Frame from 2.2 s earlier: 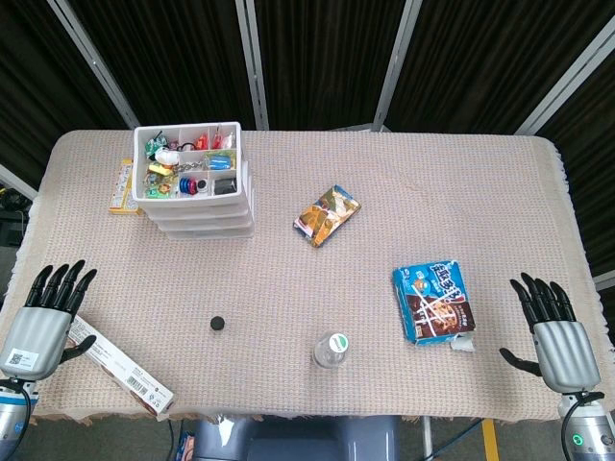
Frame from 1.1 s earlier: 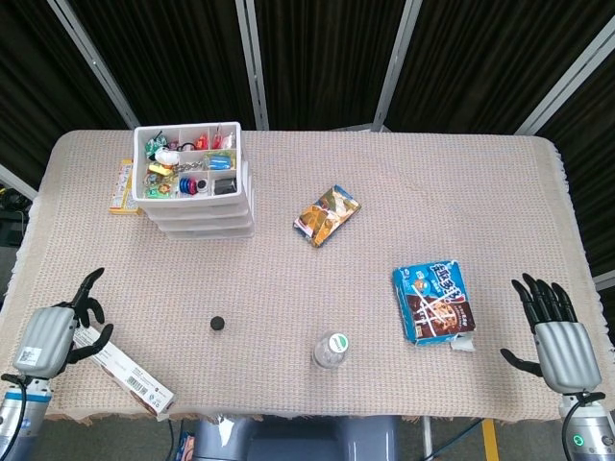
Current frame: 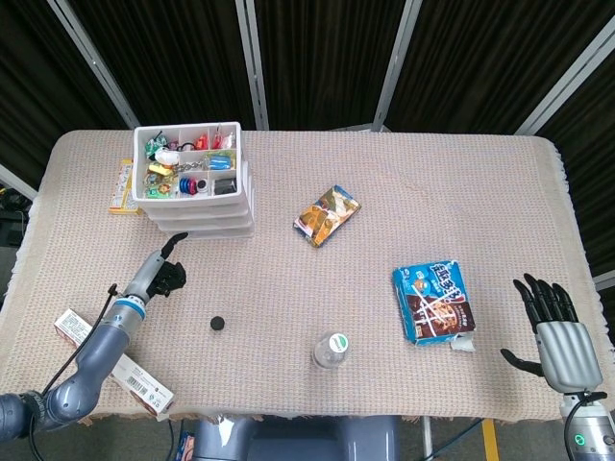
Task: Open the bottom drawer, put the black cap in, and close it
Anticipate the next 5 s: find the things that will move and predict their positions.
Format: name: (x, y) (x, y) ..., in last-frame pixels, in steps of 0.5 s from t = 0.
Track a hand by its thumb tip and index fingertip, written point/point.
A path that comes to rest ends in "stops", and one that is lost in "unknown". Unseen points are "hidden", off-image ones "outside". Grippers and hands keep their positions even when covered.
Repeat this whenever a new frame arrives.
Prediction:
left robot hand: (182, 280)/(186, 234) (190, 273)/(193, 229) (194, 274)/(201, 227) (193, 279)/(206, 226) (197, 276)/(213, 226) (201, 275)/(219, 226) (204, 278)/(225, 232) (204, 287)/(229, 244) (193, 282)/(212, 239) (174, 276)/(189, 234) (162, 273)/(176, 231)

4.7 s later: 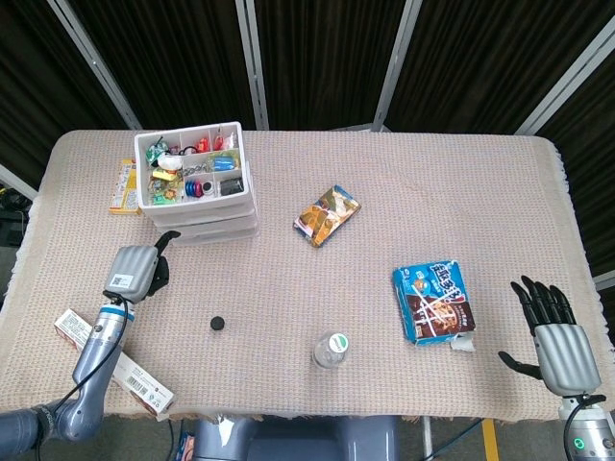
clear plastic drawer: (209, 213) (209, 213) (209, 213) (209, 213) (205, 242) stops
left robot hand: (165, 276)/(180, 234) (160, 272)/(173, 230) (160, 269)/(172, 227) (164, 268)/(175, 227) (160, 266)/(163, 242) (162, 268)/(166, 246) (176, 292)/(186, 280) (181, 338)/(204, 303) (195, 336)/(211, 310) (204, 329)/(216, 309) (206, 331)/(219, 308)

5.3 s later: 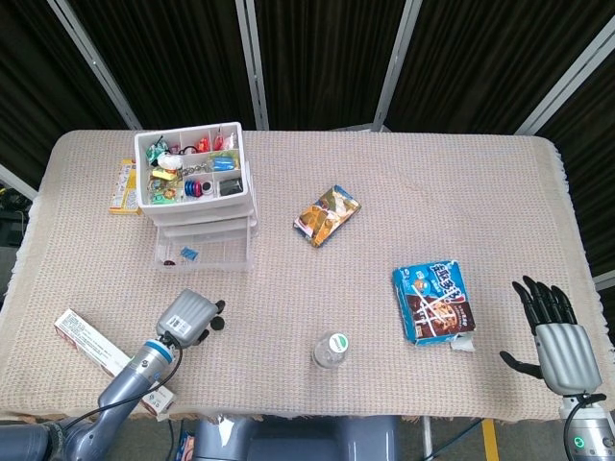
black cap: (217, 324) (217, 324) (217, 322) (214, 297) (204, 259) (210, 243) (221, 241) (220, 241) (221, 241) (220, 235) (217, 224)
clear plastic drawer: (205, 243) (205, 243) (205, 243) (205, 243) (205, 243) (205, 243) (205, 243) (205, 243) (205, 243) (204, 237) (201, 227)
white drawer organizer with compartment tray: (198, 182) (198, 182) (198, 182) (198, 182) (198, 182) (198, 182) (198, 182) (198, 182) (198, 182) (198, 177) (198, 168)
left robot hand: (208, 332)/(220, 309) (211, 332)/(223, 311) (212, 329)/(223, 312) (208, 305)/(219, 288) (200, 268)/(207, 247) (199, 255)/(208, 226) (199, 274)/(218, 242) (201, 306)/(222, 287) (206, 310)/(219, 291) (206, 296)/(218, 277) (210, 281)/(219, 261)

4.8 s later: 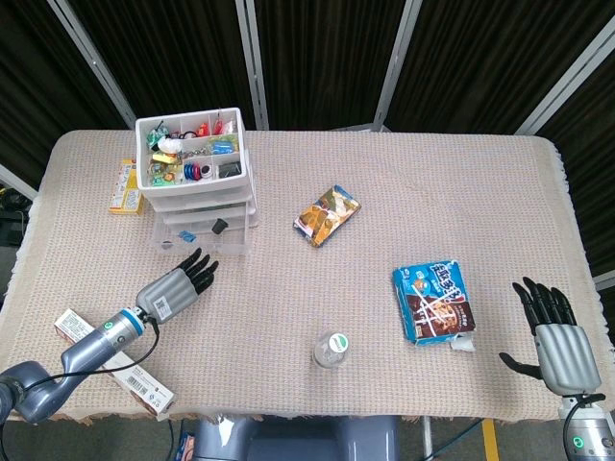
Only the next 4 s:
black cap: (220, 227) (213, 221) (223, 229) (225, 214) (223, 213) (224, 206) hidden hidden hidden
clear plastic drawer: (202, 228) (200, 226) (200, 220) (202, 210) (202, 205) (203, 197) stops
left robot hand: (208, 282)/(217, 262) (213, 279)/(223, 259) (220, 273)/(229, 252) (215, 261)/(222, 239) (207, 256)/(214, 234) (203, 246)/(209, 223) (194, 239)/(199, 216) (188, 244)/(195, 221) (173, 261)/(190, 236)

